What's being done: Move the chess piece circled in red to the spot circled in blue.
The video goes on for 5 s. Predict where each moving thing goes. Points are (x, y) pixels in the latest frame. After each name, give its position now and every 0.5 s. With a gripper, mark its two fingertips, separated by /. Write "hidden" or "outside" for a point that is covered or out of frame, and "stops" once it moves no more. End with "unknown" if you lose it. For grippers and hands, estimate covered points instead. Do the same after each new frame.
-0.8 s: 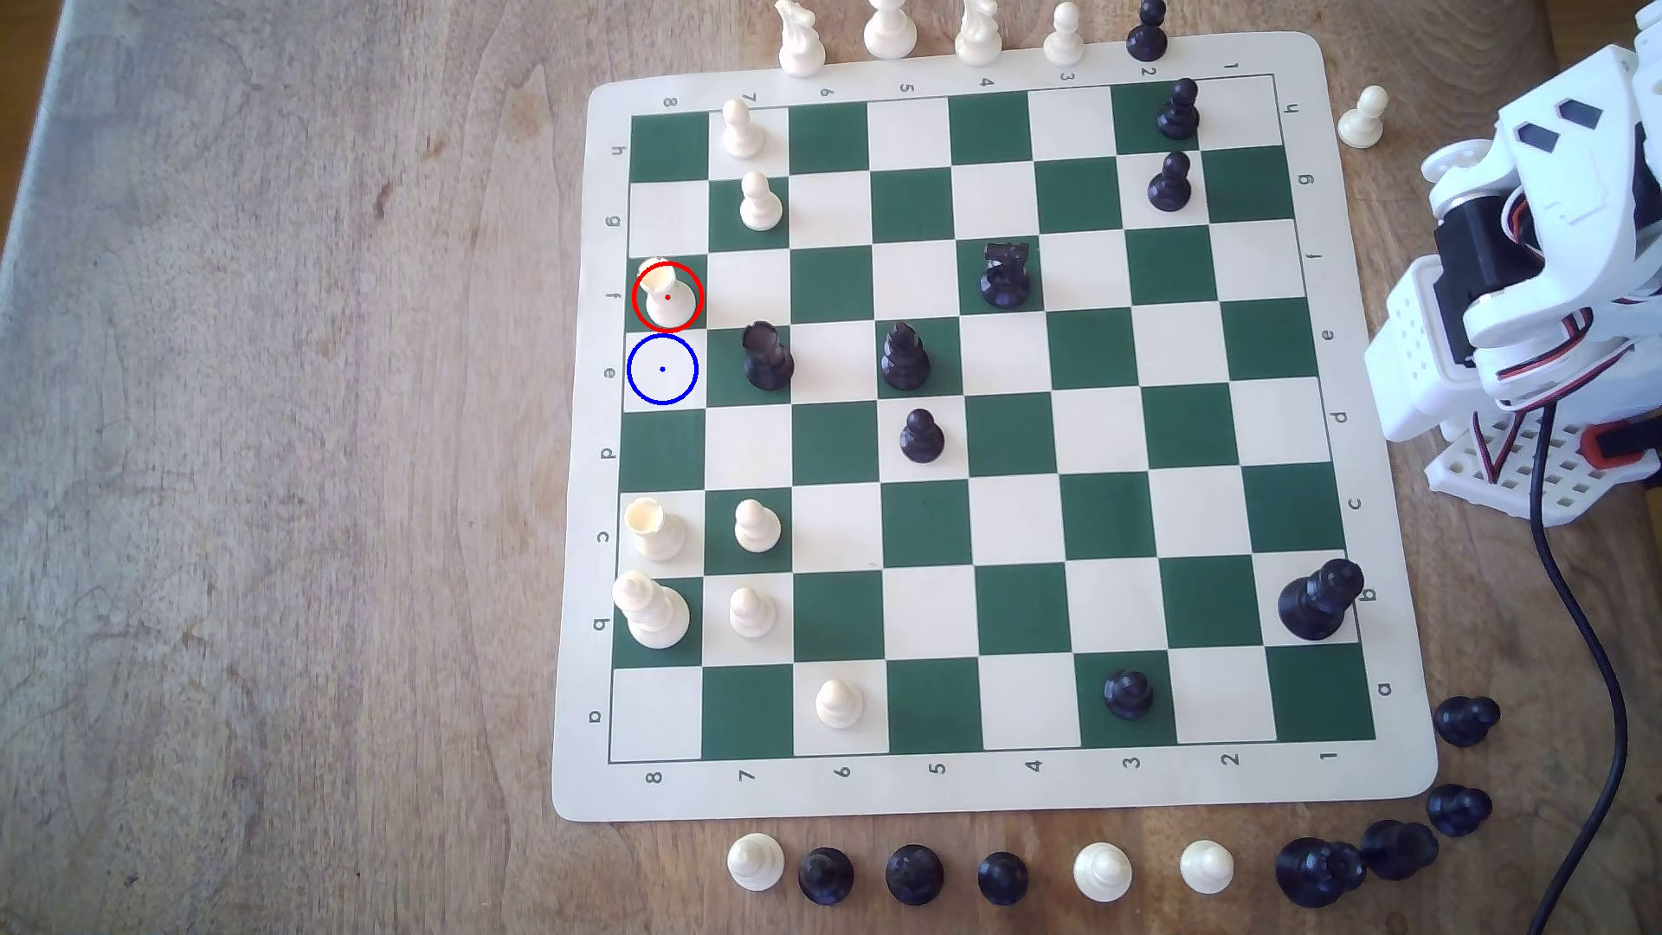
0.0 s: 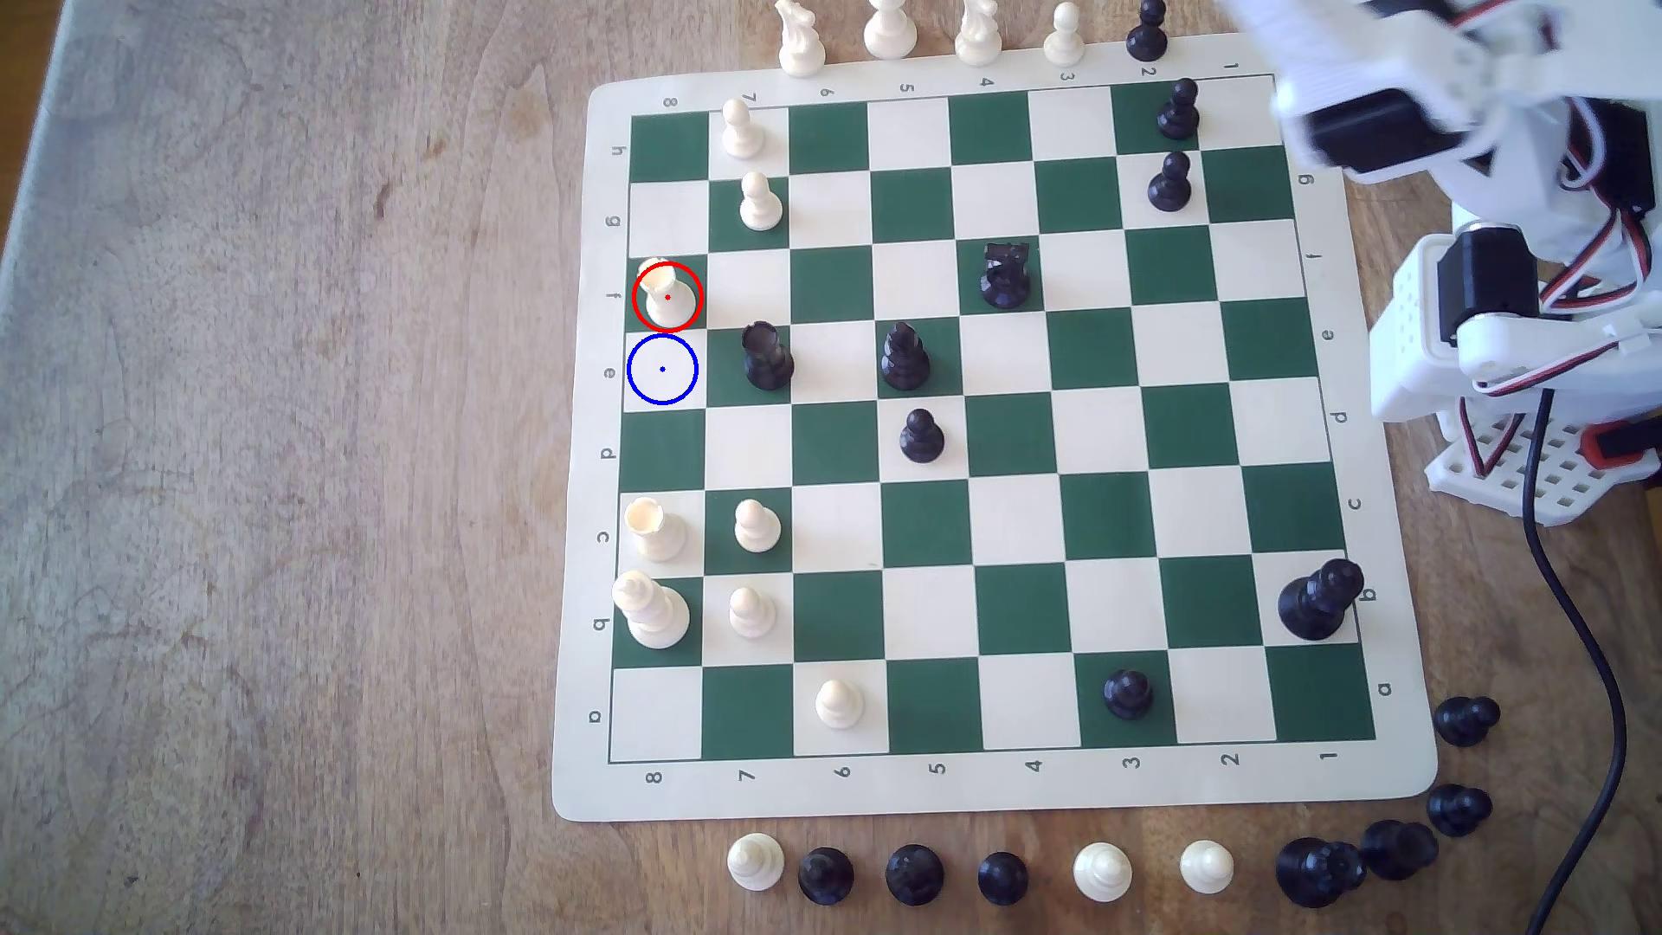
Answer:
gripper: outside (889, 152)/(889, 152) (777, 219)/(778, 194) (681, 227)/(692, 180) (646, 252)/(662, 197) (650, 279)/(663, 236) (645, 294)/(658, 253) (632, 307)/(643, 268) (637, 308)/(643, 287) (625, 297)/(630, 277) (632, 348)/(636, 327)

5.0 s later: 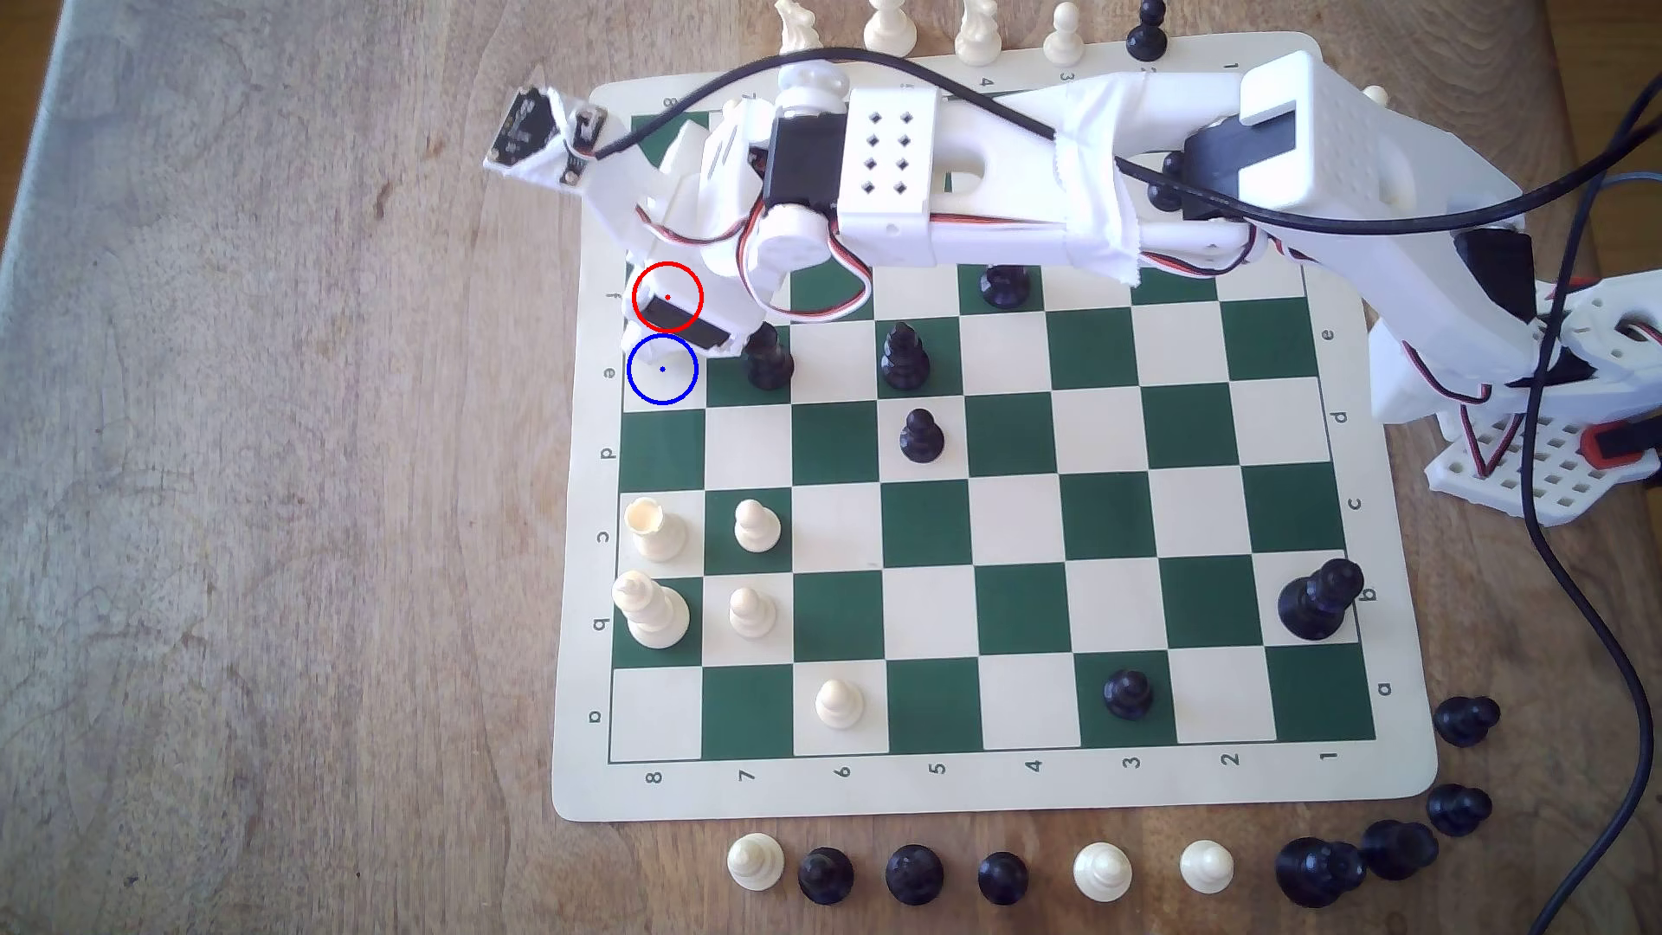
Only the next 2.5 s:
gripper: (632, 348)/(636, 327) (619, 365)/(622, 344) (623, 372)/(626, 351) (640, 380)/(643, 359) (635, 379)/(639, 358) (674, 387)/(681, 334)

